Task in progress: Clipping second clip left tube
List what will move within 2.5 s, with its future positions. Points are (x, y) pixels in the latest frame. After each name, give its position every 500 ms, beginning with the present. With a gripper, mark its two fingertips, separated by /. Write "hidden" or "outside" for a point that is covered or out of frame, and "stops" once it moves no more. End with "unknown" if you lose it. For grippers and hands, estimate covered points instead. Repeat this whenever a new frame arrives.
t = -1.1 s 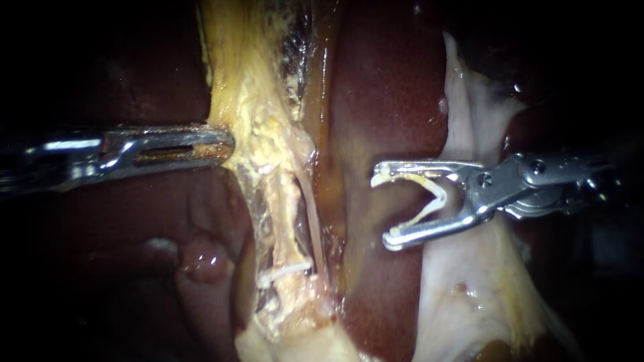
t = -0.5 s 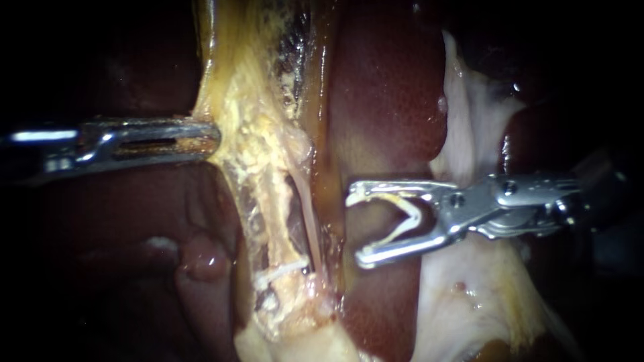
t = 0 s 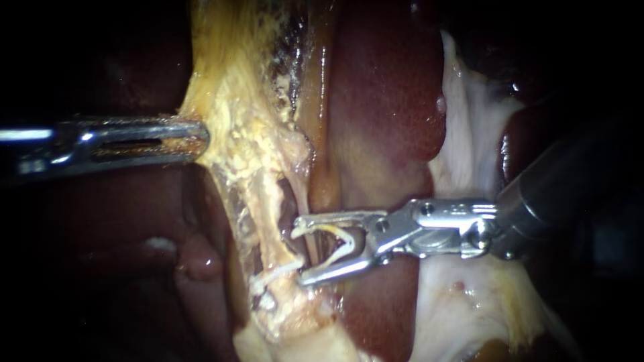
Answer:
white surgical clip: (326, 247) (308, 250) (290, 265) (280, 271) (283, 265) (278, 272)
right gripper: (296, 222)/(301, 280) (277, 229)/(281, 285) (258, 247)/(262, 303) (250, 255)/(256, 308) (252, 250)/(264, 299) (246, 261)/(258, 309)

